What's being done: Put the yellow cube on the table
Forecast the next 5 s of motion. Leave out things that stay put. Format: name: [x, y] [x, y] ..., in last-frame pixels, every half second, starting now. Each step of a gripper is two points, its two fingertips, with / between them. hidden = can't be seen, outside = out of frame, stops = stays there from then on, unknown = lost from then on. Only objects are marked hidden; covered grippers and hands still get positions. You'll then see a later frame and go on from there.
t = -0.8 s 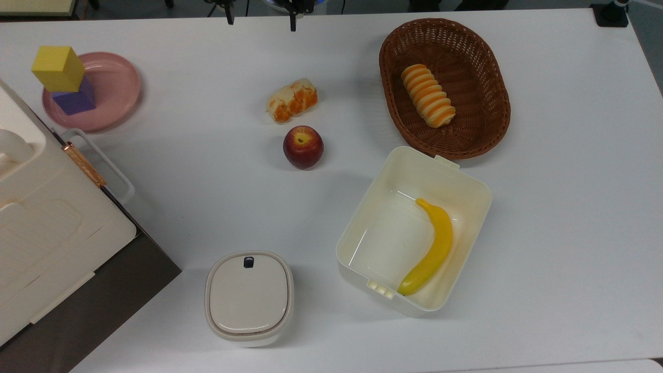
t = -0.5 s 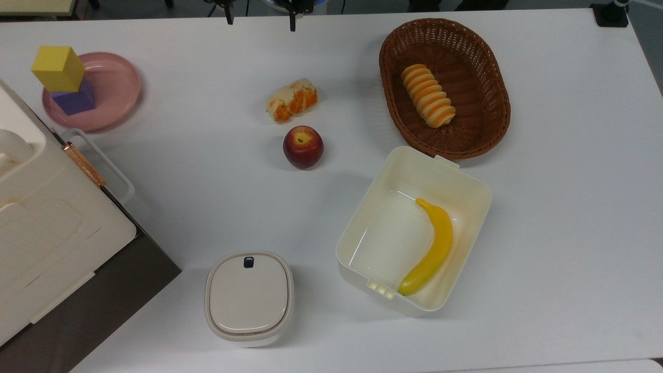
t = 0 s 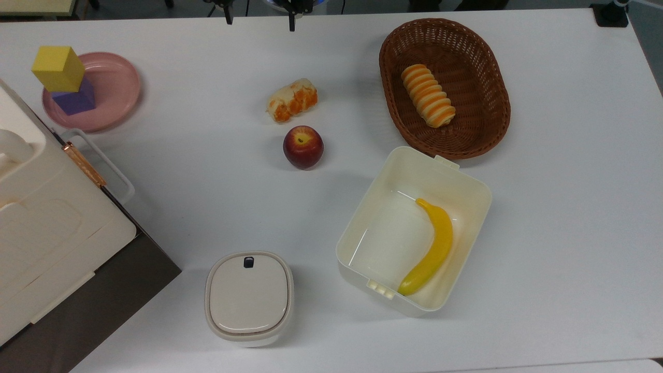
gripper: [234, 24]/[289, 27] [234, 28]/[289, 31] [247, 50]/[301, 48] [247, 52]/[301, 50] [242, 52]/[295, 51] [143, 39]/[195, 38] [58, 18]/[109, 18] [38, 50]/[85, 50] [52, 70]/[96, 69] [61, 78]/[92, 78] [64, 80]/[92, 80]

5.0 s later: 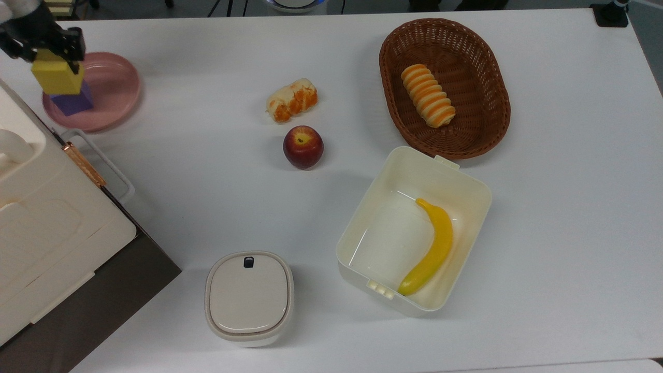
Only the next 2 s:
yellow cube: [58, 72] [155, 122] [224, 154] [253, 173] [254, 177]
gripper: [64, 80]/[92, 80] [149, 122]/[178, 123] [216, 141]/[248, 142] [230, 141]/[278, 141] [263, 82]/[317, 82]

